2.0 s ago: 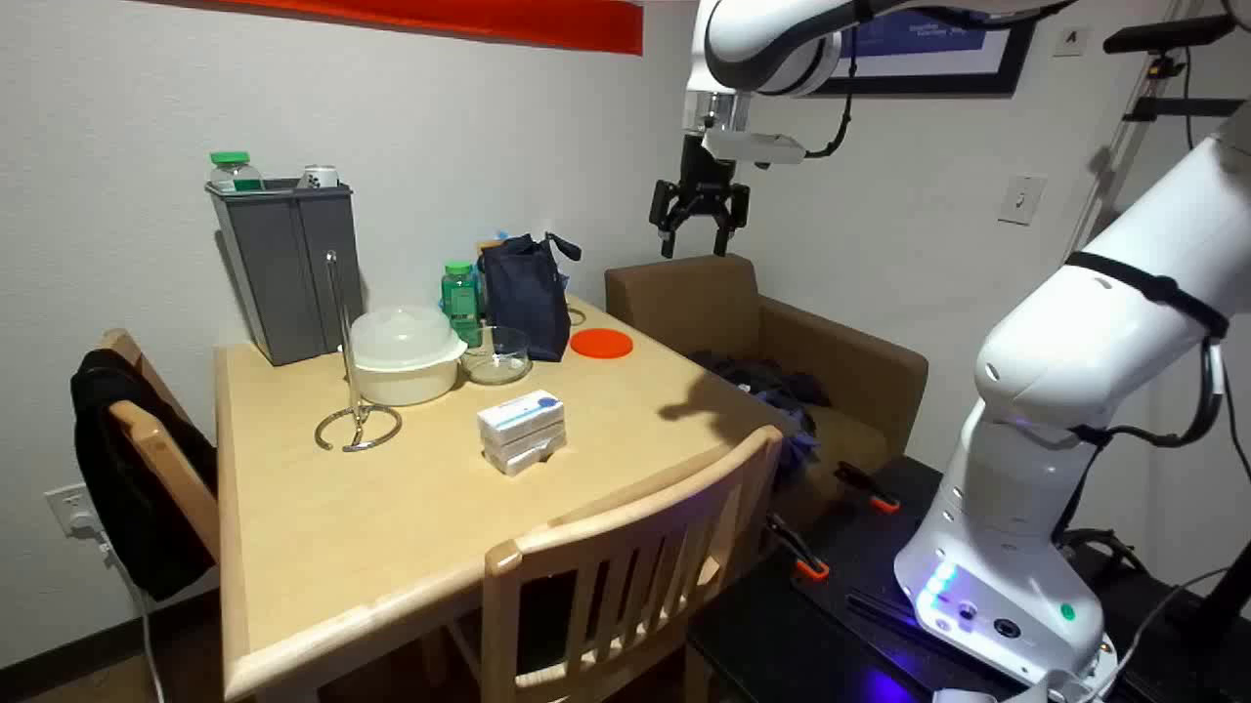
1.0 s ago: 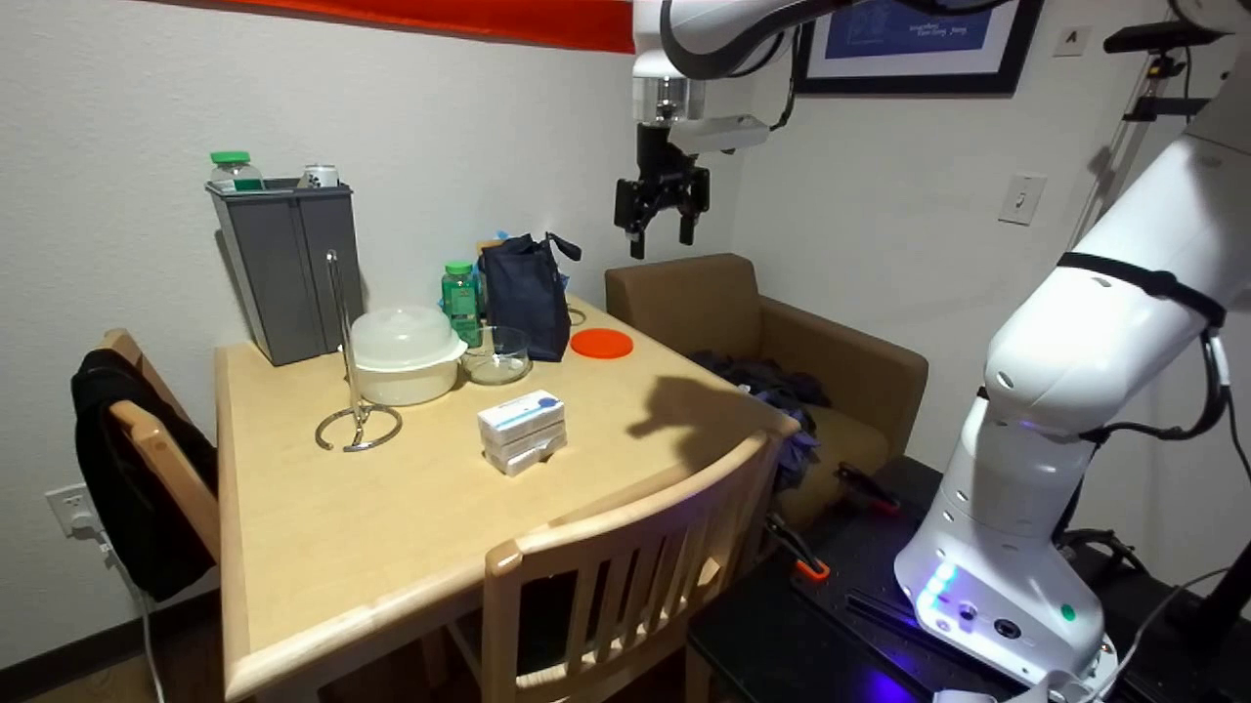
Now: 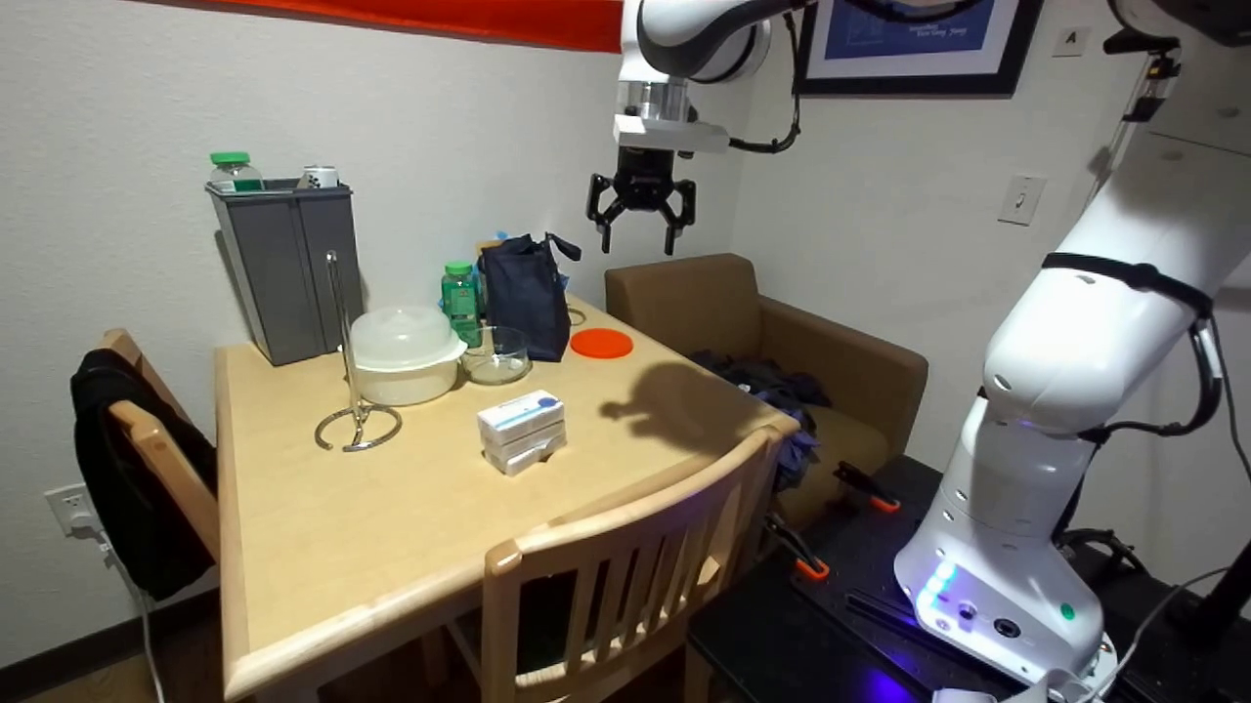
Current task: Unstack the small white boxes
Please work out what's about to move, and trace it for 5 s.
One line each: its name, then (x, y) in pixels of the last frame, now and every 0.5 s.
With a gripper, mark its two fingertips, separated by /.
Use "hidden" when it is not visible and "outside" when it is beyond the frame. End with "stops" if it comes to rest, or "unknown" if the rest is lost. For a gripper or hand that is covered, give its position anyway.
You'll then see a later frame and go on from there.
gripper: (663, 253)/(606, 251) (629, 289)/(574, 278) (622, 296)/(568, 283) (599, 314)/(554, 298) (559, 348)/(523, 331) (546, 373)/(511, 362) (544, 380)/(508, 369) (536, 422)/(499, 410) (529, 420)/(493, 404) (524, 422)/(499, 410) (519, 412)/(495, 400)

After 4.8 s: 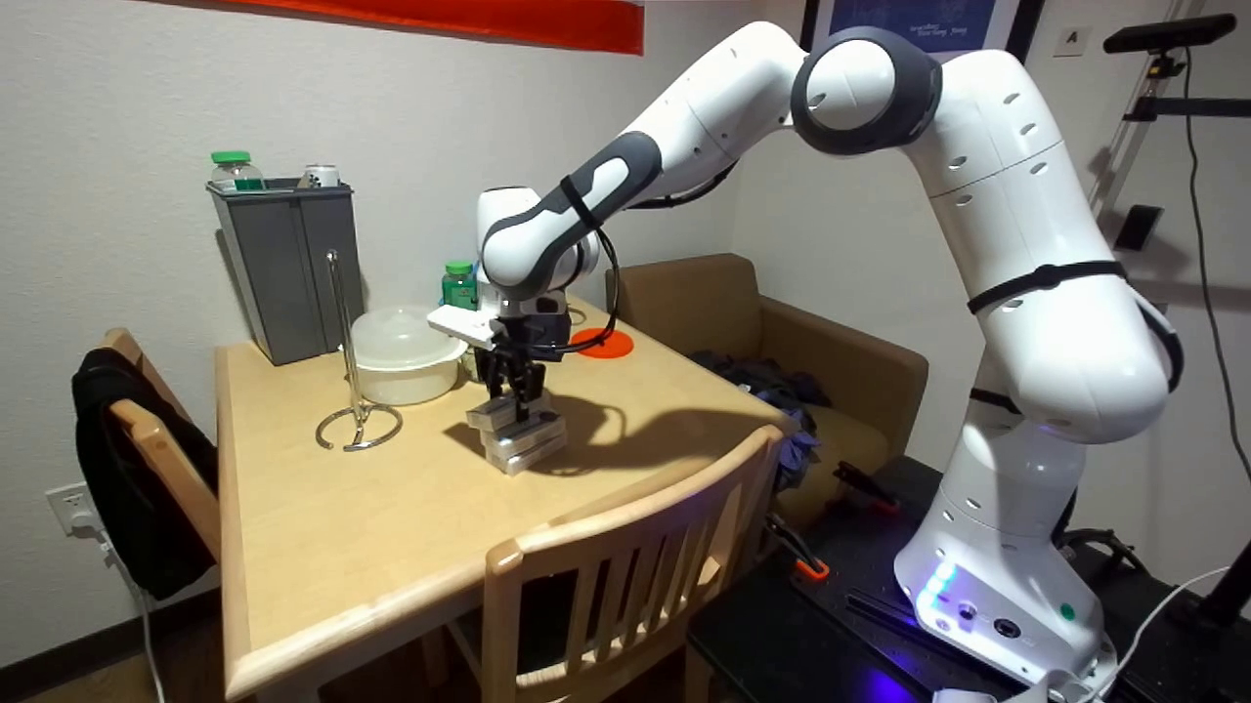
small white box: (508, 408) (518, 386) (558, 389) (608, 405) (617, 414) (625, 423) (622, 426) (616, 435) stops
gripper: (521, 419)/(497, 408) (522, 397)/(498, 384) (568, 395)/(549, 382) (617, 418)/(602, 402) (630, 435)/(615, 418) (635, 438)/(613, 413) (634, 439)/(608, 413) (627, 450)/(601, 426) stops

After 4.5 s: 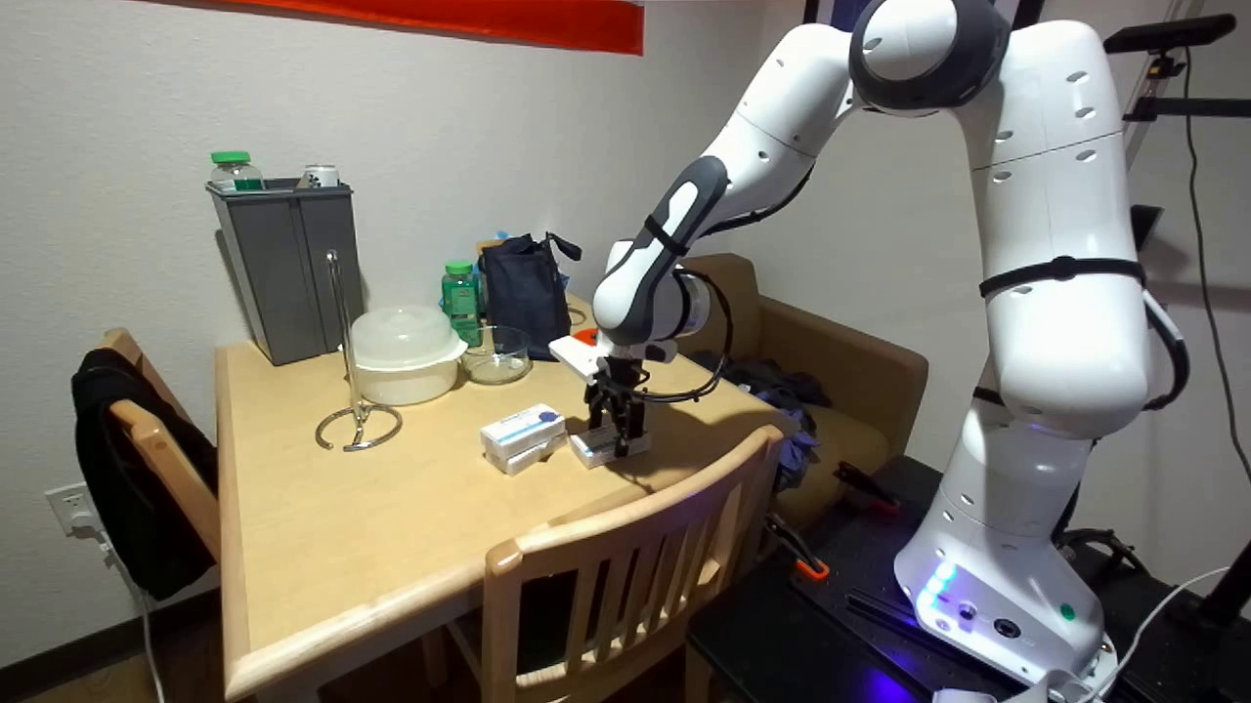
gripper: (620, 454)/(595, 430) (617, 448)/(591, 423) (605, 410)/(572, 384) (578, 376)/(541, 351) (554, 376)/(516, 357) (540, 393)/(502, 379) (537, 410)/(498, 397) (538, 421)/(499, 408) (534, 431)/(497, 414) stops

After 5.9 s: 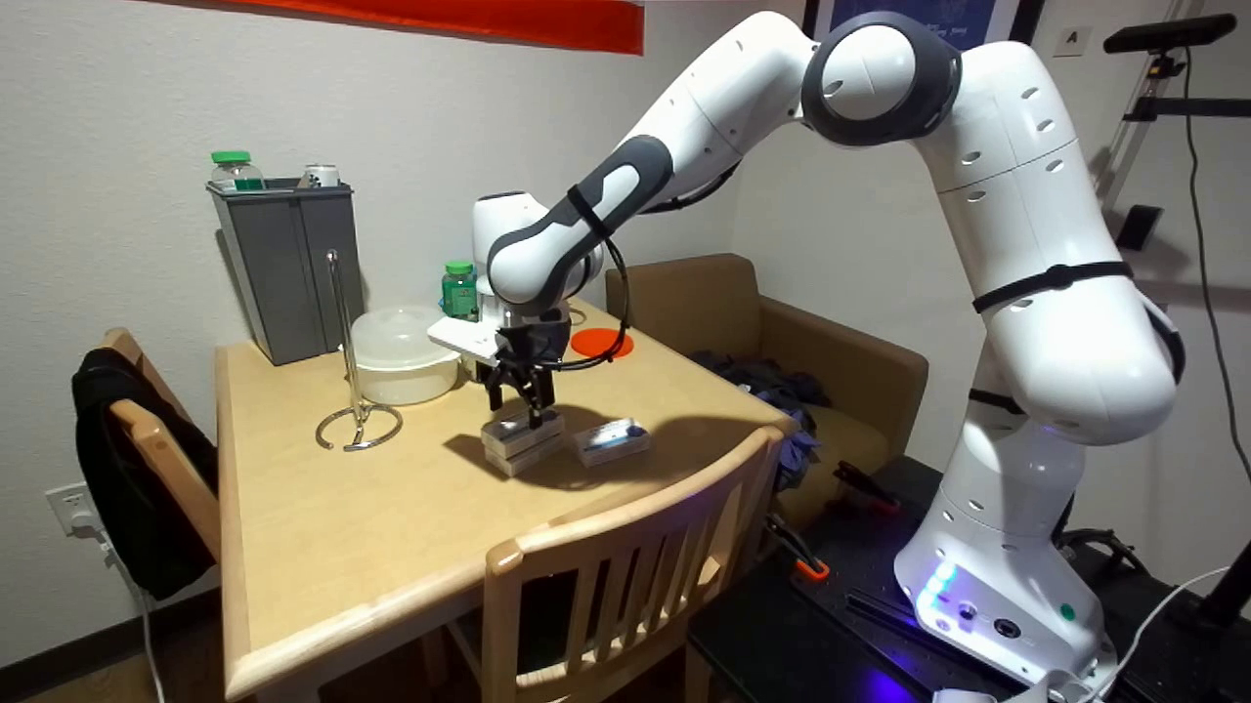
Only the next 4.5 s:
small white box: (522, 432) (522, 432) (522, 432) (522, 432) (523, 432) (525, 430) (538, 422) (569, 409) (579, 411) (585, 417)
gripper: (534, 425)/(497, 408) (541, 430)/(504, 414) (545, 430)/(509, 414) (547, 436)/(512, 420) (546, 437)/(513, 422) (541, 437)/(517, 426) (546, 428)/(521, 415) (583, 414)/(557, 399) (608, 405)/(581, 385) (608, 403)/(575, 380)

